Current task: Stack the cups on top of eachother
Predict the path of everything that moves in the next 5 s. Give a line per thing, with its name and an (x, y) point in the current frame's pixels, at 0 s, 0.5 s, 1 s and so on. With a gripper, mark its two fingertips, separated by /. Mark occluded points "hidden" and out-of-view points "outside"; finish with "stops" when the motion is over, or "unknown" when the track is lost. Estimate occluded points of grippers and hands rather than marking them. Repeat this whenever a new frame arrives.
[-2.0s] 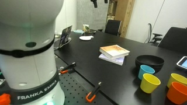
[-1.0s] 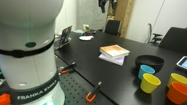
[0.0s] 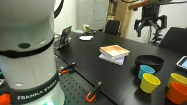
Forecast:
blue cup: (146, 73) (146, 73) (146, 73) (146, 73) (146, 73) (146, 73) (147, 72) (144, 70) (146, 63) (159, 59) (168, 62)
gripper: (156, 38)/(140, 37) (166, 57)/(146, 54) (165, 68)/(147, 62) (164, 75)/(147, 68) (160, 78)/(147, 71) (156, 77)/(151, 75) (155, 75)/(153, 74) (150, 72)/(149, 71) (150, 66)/(149, 66) (170, 58)/(168, 57) (180, 61)/(179, 60)

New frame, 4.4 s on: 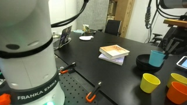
blue cup: (157, 58) (166, 61) (175, 64) (178, 68) (178, 73) (178, 78) stops
gripper: (165, 60)/(163, 59) (180, 59)/(178, 58) (186, 66)/(184, 65) outside outside outside outside/(184, 61) (186, 60)/(166, 52) (160, 62)/(147, 55) (153, 65)/(142, 58) (152, 68)/(142, 61)

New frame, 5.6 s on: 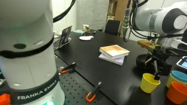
yellow cup: (150, 83) (150, 83) (150, 83) (150, 85) (149, 85) (155, 77) (173, 63) (180, 63) (184, 69) (179, 76) (179, 77)
gripper: (156, 79)/(146, 70) (156, 83)/(146, 73) (153, 83)/(146, 76) (147, 82)/(145, 80) (144, 81)/(144, 80) (150, 74)/(150, 73) (167, 60)/(166, 59) (175, 59)/(175, 58) (180, 65)/(179, 64) (185, 69)/(179, 67) outside/(178, 67)

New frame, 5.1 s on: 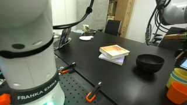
blue cup: (178, 79) (176, 78) (175, 78) (173, 77) (173, 76) (175, 79) (177, 81) stops
yellow cup: (179, 77) (178, 76) (176, 75) (174, 74) (173, 74) (177, 76) (179, 78) stops
yellow cup: (176, 82) (175, 81) (174, 81) (173, 80) (172, 80) (174, 82) (176, 84) stops
gripper: outside/(178, 67) outside/(175, 71) (183, 80)/(165, 69) outside/(171, 70) outside/(178, 72) outside/(180, 76) outside/(179, 75) outside outside outside/(178, 84) outside/(178, 88)

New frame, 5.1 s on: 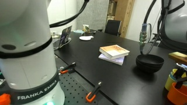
orange cup: (179, 94) (179, 94) (179, 94) (181, 93) (186, 89) hidden (186, 62) (184, 65) (181, 69) (180, 72) (180, 75)
gripper: outside/(178, 89) outside/(180, 96) (185, 103)/(183, 101) outside outside outside outside outside outside/(186, 70) (185, 74)/(183, 73) outside/(180, 70)

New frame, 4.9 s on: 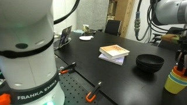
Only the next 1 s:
gripper: outside/(180, 71) outside/(179, 64) (176, 61)/(167, 54)

